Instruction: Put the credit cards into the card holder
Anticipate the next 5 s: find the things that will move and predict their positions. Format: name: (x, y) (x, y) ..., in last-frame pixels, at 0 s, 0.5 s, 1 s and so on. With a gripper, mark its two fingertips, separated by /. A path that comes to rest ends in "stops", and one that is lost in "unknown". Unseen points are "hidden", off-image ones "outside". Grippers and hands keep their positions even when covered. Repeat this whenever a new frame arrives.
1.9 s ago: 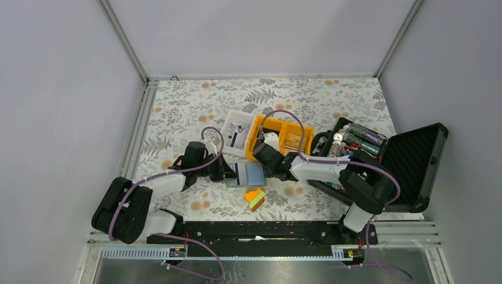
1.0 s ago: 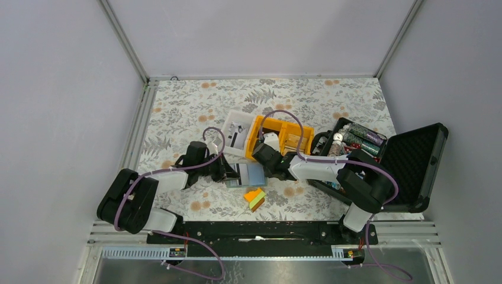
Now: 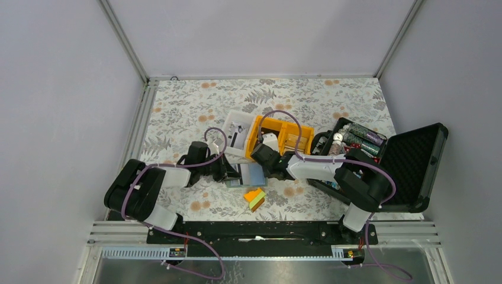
robot's left gripper: (241, 176)/(241, 176) (243, 176)/(243, 176) (246, 176)/(246, 175) (240, 173)/(247, 171) (242, 175)/(249, 173) (245, 176)/(255, 175) (230, 165)/(246, 164) (217, 173)/(229, 170) (220, 173)/(228, 171) (224, 173)/(227, 172) (225, 173)/(227, 172)
robot's right gripper: (270, 170)/(270, 170) (270, 170)/(270, 170) (270, 170)/(270, 170) (268, 170)/(269, 170) (268, 170)/(268, 170) (268, 170)/(268, 170) (262, 165)/(274, 162) (255, 175)/(261, 173) (255, 176)/(259, 175) (246, 175)/(250, 175) (244, 170)/(253, 169)

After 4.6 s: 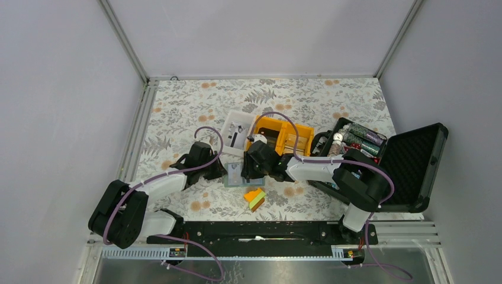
silver card with black stripe: (249, 174) (247, 174) (246, 174) (244, 174) (240, 175) (238, 175) (238, 175) (237, 175) (237, 174) hidden hidden
robot's right gripper: (242, 174)/(247, 173) (249, 171)/(258, 170) (252, 174)/(260, 173) (244, 174)/(252, 174) (243, 175)/(251, 175) (247, 175)/(250, 176) (248, 172)/(249, 172) (244, 174)/(247, 174) (247, 168)/(247, 168) (241, 175)/(244, 174) (233, 175)/(244, 171)

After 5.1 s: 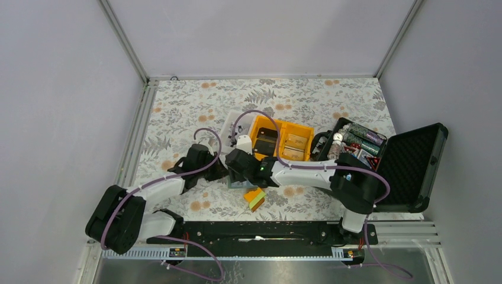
robot's left gripper: (226, 173)/(229, 172) (207, 164)/(224, 158) (202, 154)/(218, 146) (208, 146)/(222, 140) (212, 144)/(222, 140) (215, 143)/(222, 141) stops
robot's right gripper: (232, 173)/(244, 170) (234, 161)/(251, 152) (227, 141)/(241, 129) (233, 135)/(244, 123) (235, 135)/(242, 125) (234, 137)/(240, 130) (235, 134)/(239, 130) (237, 132)/(242, 126) (235, 137)/(240, 131) (235, 137)/(238, 133) (233, 142)/(235, 139)

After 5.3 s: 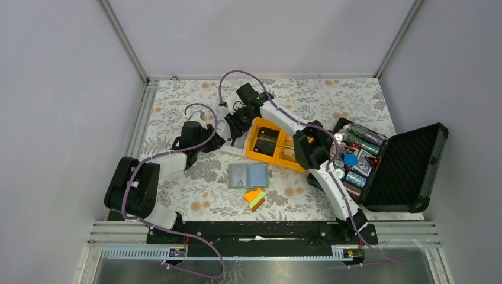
robot's left gripper: (218, 142)/(223, 140) (218, 141)/(223, 139) (218, 141)/(223, 139) (218, 140)/(223, 139) (218, 141)/(223, 139) (218, 141)/(223, 139) (217, 141)/(222, 139) (206, 138)/(222, 131) (188, 130)/(208, 123) (171, 137)/(195, 133) (172, 140)/(195, 135)
robot's right gripper: (233, 139)/(236, 135) (235, 132)/(239, 127) (236, 129)/(240, 124) (236, 133)/(240, 126) (235, 137)/(239, 132) (234, 140)/(237, 135) (232, 143)/(236, 139) (251, 142)/(261, 131) (258, 144)/(269, 132) (258, 145)/(267, 134) (262, 138)/(270, 129)

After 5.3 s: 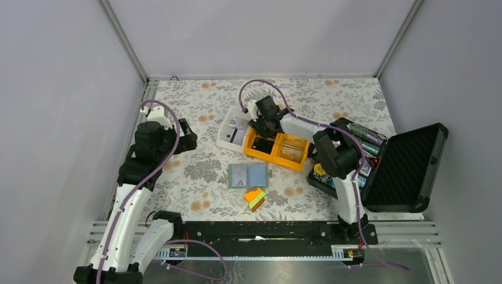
white plastic bin: (235, 129) (235, 129) (235, 129) (237, 127) (239, 123) (241, 121) (241, 121) (241, 121) (241, 118) stops
yellow two-compartment bin: (278, 142) (279, 142) (279, 143) (281, 140) (282, 137) (282, 136) stops
black card: (264, 141) (265, 141) (265, 141) (266, 139) (267, 137) hidden (267, 134) (267, 134) (268, 132) stops
robot's right gripper: (262, 136)/(267, 131) (265, 137)/(269, 133) (268, 136)/(271, 131) (270, 132)/(274, 127) (271, 128)/(275, 123) (272, 127)/(274, 123) (269, 128)/(274, 123) (269, 132)/(274, 125) (271, 127)/(275, 121) (272, 123)/(275, 119) (273, 121)/(276, 117)

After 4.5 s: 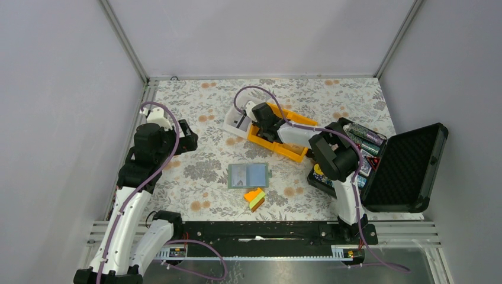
yellow two-compartment bin: (283, 133) (283, 133) (284, 130) (285, 129) (285, 128) (285, 128) (285, 128) (285, 128) (285, 128) (284, 130) (277, 144)
black card: (268, 130) (269, 129) (270, 127) hidden hidden (270, 124) (274, 113) (277, 112) (287, 120) (291, 125) (288, 131)
robot's left gripper: (173, 139)/(196, 135) (173, 139)/(196, 135) (173, 139)/(196, 135) (173, 139)/(196, 135) (173, 139)/(196, 135) (174, 139)/(197, 135) (200, 140)/(218, 138) (234, 118)/(250, 116) (245, 106)/(263, 108) (254, 120)/(258, 121) (240, 141)/(251, 143)
robot's right gripper: (272, 123)/(275, 119) (273, 121)/(276, 117) (275, 120)/(278, 115) (277, 116)/(279, 113) (277, 117)/(277, 117) (275, 112)/(275, 112) (276, 110)/(276, 110) (282, 113)/(282, 113) (293, 120)/(293, 120) (293, 125)/(293, 125) (288, 131)/(288, 131)

